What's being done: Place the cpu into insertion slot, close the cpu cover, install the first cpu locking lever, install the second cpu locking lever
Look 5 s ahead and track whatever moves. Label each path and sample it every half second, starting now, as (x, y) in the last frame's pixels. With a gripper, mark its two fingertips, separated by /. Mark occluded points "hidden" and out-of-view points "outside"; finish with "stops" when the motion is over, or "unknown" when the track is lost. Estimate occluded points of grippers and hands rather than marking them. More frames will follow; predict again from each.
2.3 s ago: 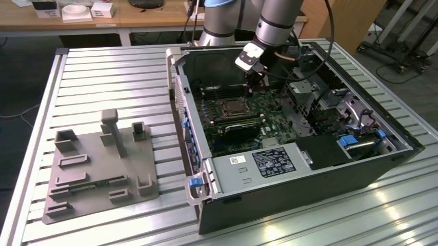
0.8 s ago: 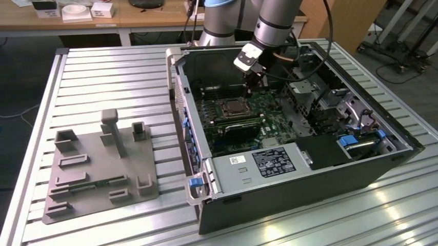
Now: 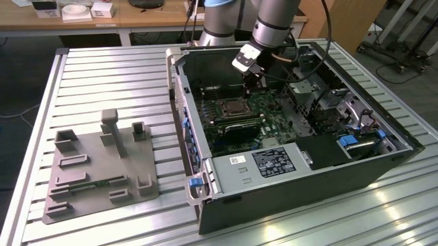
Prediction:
metal cpu locking lever: (248, 103) (247, 103) (247, 103) (246, 103) (245, 104) (244, 105) (243, 106) (243, 106) stops
gripper: (246, 99)/(246, 99) (246, 100)/(246, 100) (244, 100)/(244, 100) (243, 101)/(243, 101) (242, 102)/(242, 102) (240, 103)/(240, 103) (239, 104)/(239, 104) (237, 104)/(237, 104) (236, 105)/(236, 104) stops

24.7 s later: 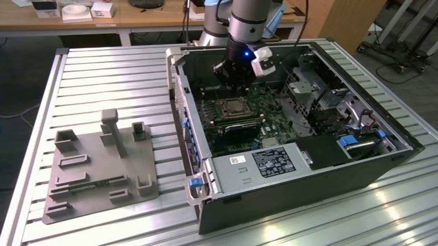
gripper: (232, 96)/(232, 96) (232, 96)/(232, 96) (232, 95)/(232, 95) (233, 94)/(232, 94) (231, 94)/(231, 94) (224, 94)/(224, 95) (221, 95)/(221, 95) (221, 93)/(221, 93) (220, 92)/(219, 92) (214, 93)/(214, 93) (213, 92)/(213, 92)

